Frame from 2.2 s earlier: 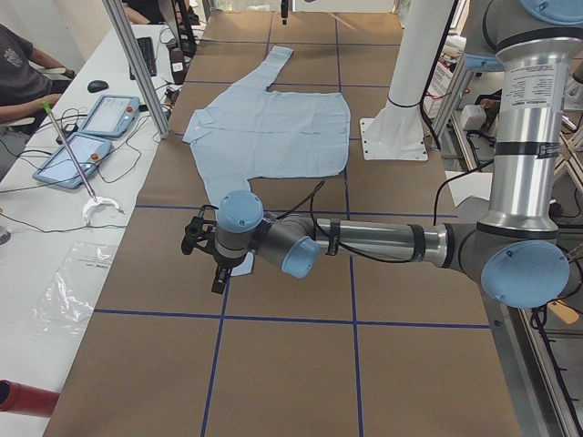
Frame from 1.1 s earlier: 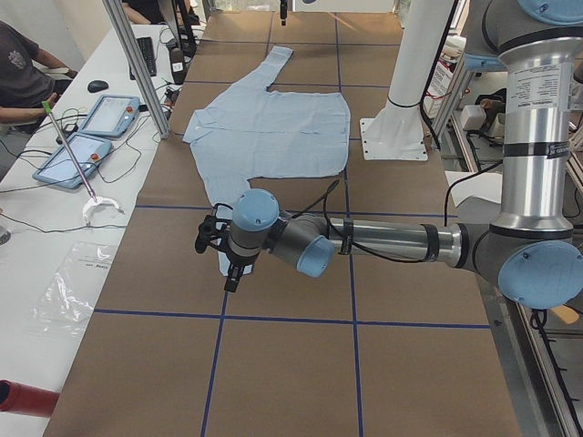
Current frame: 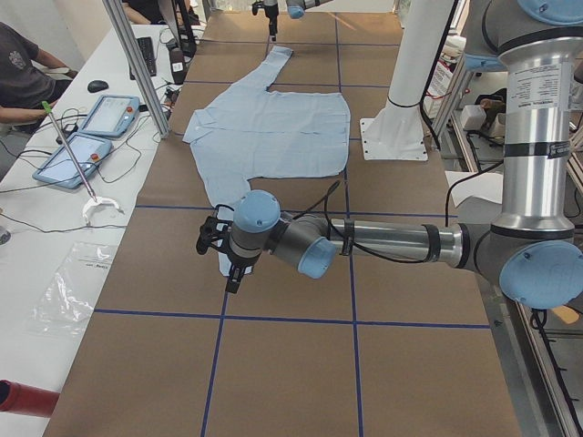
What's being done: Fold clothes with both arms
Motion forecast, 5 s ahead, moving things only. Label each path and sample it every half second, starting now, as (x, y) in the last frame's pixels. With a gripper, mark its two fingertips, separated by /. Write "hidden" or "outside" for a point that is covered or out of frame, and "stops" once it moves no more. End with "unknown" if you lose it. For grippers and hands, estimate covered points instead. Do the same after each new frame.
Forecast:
robot's right gripper: (275, 42)/(277, 35) (276, 47)/(278, 39) (276, 50)/(278, 42) (275, 51)/(278, 44) (275, 51)/(278, 44) (274, 52)/(277, 45) (275, 50)/(276, 49) (275, 50)/(275, 49) (272, 48)/(272, 48) (267, 54)/(267, 54) (252, 74)/(252, 74)

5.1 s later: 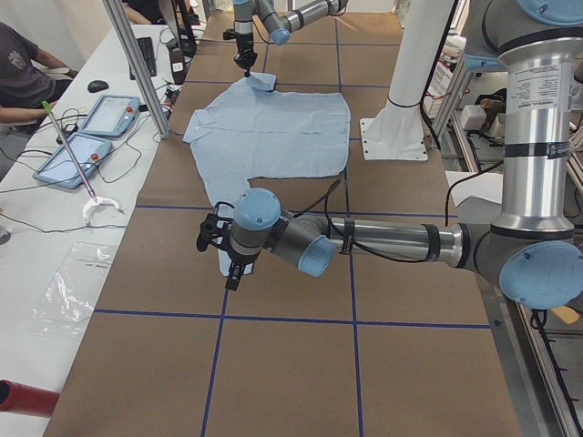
robot's left gripper: (232, 282)/(242, 252) (232, 282)/(242, 252) (232, 282)/(243, 252) (233, 284)/(243, 254) (236, 281)/(248, 253) (235, 279)/(243, 252) (248, 268)/(252, 244) (248, 272)/(251, 252) (248, 274)/(251, 256) (249, 273)/(251, 259) (250, 266)/(250, 264)
robot's right gripper: (249, 77)/(249, 77) (231, 104)/(231, 104) (229, 120)/(229, 120) (229, 133)/(237, 132) (224, 132)/(242, 131) (227, 121)/(245, 120) (230, 113)/(247, 112) stops

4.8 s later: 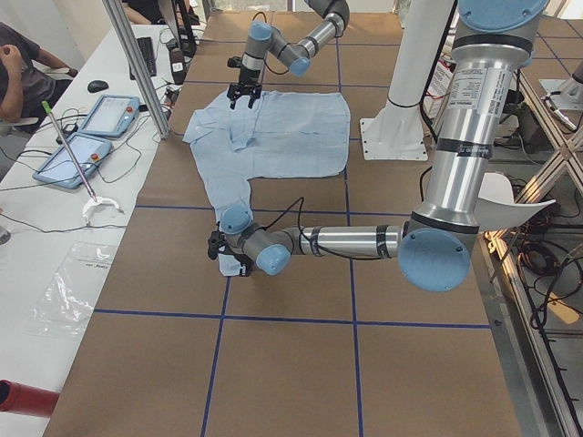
light blue shirt: (264, 146) (265, 144) (265, 142) (267, 139) (270, 135) stops
robot's left gripper: (250, 270)/(251, 263) (246, 250)/(246, 250) (231, 185)/(231, 185) (244, 120)/(244, 120) (253, 87)/(253, 87) (258, 84)/(257, 80) (263, 88)/(259, 75) (266, 105)/(263, 92) (263, 110)/(260, 97) (263, 113)/(261, 99) (264, 115)/(262, 101)
robot's right gripper: (233, 110)/(249, 109) (232, 108)/(248, 107) (233, 97)/(248, 95) (235, 85)/(247, 81) (237, 82)/(248, 77) (238, 83)/(249, 77) (247, 84)/(257, 78) (283, 88)/(293, 83) (316, 96)/(326, 91) (332, 98)/(341, 92) (335, 97)/(343, 92)

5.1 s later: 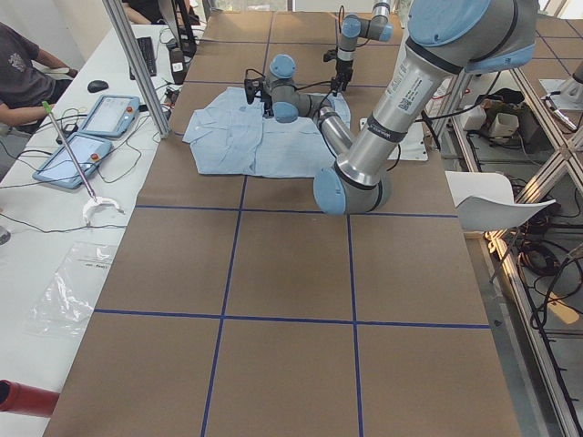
robot's left gripper: (264, 116)/(262, 102) (266, 118)/(264, 104) (267, 119)/(265, 105) (299, 135)/(296, 122) (336, 173)/(331, 161) (348, 177)/(343, 168) (345, 172)/(341, 165) (341, 173)/(337, 167) (339, 170)/(337, 168) (338, 162)/(338, 162) (345, 142)/(345, 142)
robot's right gripper: (335, 97)/(343, 92) (336, 98)/(341, 95) (339, 96)/(339, 96) (339, 94)/(339, 94) (339, 93)/(339, 92) (338, 92)/(338, 92) (337, 91)/(337, 91) (337, 91)/(337, 91) (337, 91)/(337, 91) (338, 90)/(338, 90) (341, 78)/(341, 78)

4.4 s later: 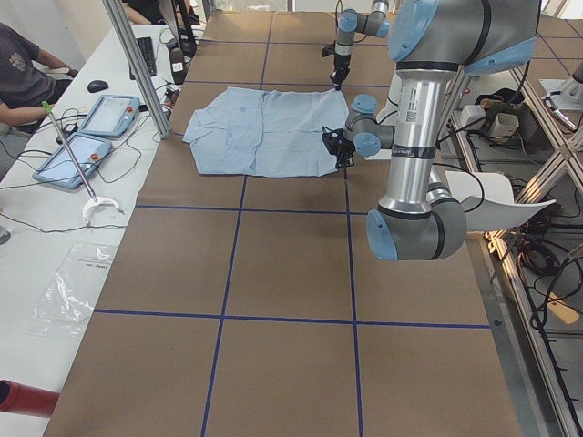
light blue shirt: (271, 133) (265, 132) (259, 130) (253, 130) (247, 131) (244, 131) stops
robot's left gripper: (337, 166)/(337, 166) (344, 147)/(344, 147) (326, 127)/(326, 127) (283, 127)/(283, 127) (258, 139)/(258, 139) (238, 147)/(238, 147) (226, 156)/(226, 156) (220, 160)/(220, 160) (213, 164)/(213, 164) (209, 167)/(209, 167) (209, 167)/(209, 167)
robot's right gripper: (338, 91)/(338, 91) (342, 81)/(342, 80) (329, 71)/(329, 71) (304, 67)/(304, 67) (274, 72)/(274, 72) (250, 74)/(250, 74) (238, 78)/(238, 78) (236, 82)/(236, 82) stops

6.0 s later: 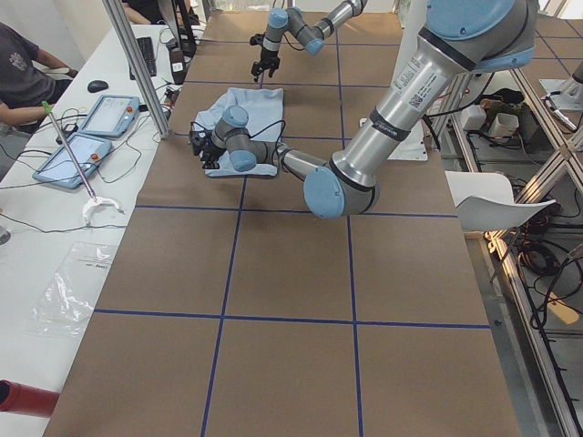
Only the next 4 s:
light blue shirt: (240, 133) (240, 133) (241, 133) (241, 132) (255, 127) (286, 119) (310, 113) stops
robot's left gripper: (205, 168)/(203, 161) (205, 169)/(203, 162) (205, 168)/(204, 161) (207, 171)/(206, 164) (208, 169)/(206, 163) (217, 161)/(215, 154) (245, 153)/(242, 145) (283, 155)/(278, 144) (300, 155)/(294, 144)
robot's right gripper: (254, 82)/(267, 78) (273, 92)/(286, 87) (277, 95)/(288, 91) (281, 93)/(281, 93) (295, 85)/(295, 85) (347, 89)/(347, 89) (373, 94)/(377, 89) (332, 84)/(345, 77) (288, 75)/(302, 71)

